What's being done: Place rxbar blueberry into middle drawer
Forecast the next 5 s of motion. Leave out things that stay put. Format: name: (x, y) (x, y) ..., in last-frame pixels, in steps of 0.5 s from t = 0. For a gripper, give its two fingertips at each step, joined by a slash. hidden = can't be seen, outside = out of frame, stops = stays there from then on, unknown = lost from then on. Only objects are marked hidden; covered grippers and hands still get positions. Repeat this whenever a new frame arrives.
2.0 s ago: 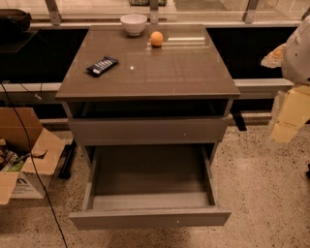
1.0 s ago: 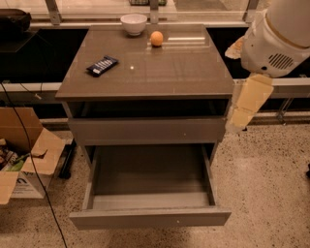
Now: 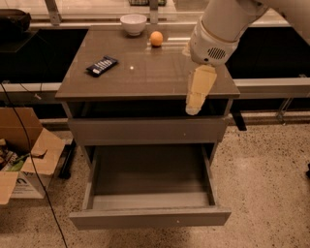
robot gripper with yellow fingers: (191, 113)/(183, 52) (185, 112)/(177, 52) (170, 108)/(163, 49) (154, 100)/(146, 47) (143, 94)/(134, 46) (134, 91)/(126, 46) (128, 89)/(122, 47) (122, 92)/(115, 51) (112, 92)/(109, 51) (104, 89)/(109, 50) (98, 86)/(112, 51)

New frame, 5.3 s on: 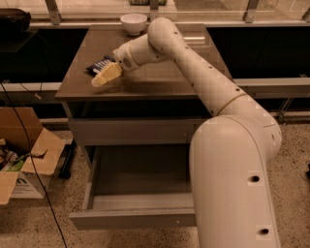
dark blue rxbar snack bar: (102, 66) (101, 66) (101, 66) (101, 66) (101, 66) (100, 66) (96, 67) (94, 65) (92, 62) (99, 64) (115, 72)
robot gripper with yellow fingers: (94, 84)/(113, 52) (88, 82)/(109, 53) (85, 81)/(107, 52) (85, 79)/(107, 51) (84, 77)/(106, 50) (86, 78)/(105, 52) (87, 75)/(99, 59) (86, 72)/(96, 55) (86, 69)/(93, 52) (95, 72)/(98, 53) (112, 81)/(110, 60)

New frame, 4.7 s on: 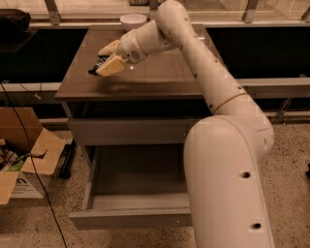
dark blue rxbar snack bar: (101, 65) (121, 76) (138, 99) (152, 127) (167, 155) (170, 164) (174, 172) (178, 180) (178, 187) (176, 192) (175, 196)
robot gripper with yellow fingers: (98, 73)/(99, 53) (119, 85)/(116, 63) (136, 108)/(131, 85) (151, 137)/(145, 112) (165, 165)/(158, 140) (167, 173)/(163, 151) (171, 182)/(170, 161) (174, 188)/(175, 169) (174, 195)/(177, 177) (172, 198)/(177, 182) (171, 202)/(177, 187)

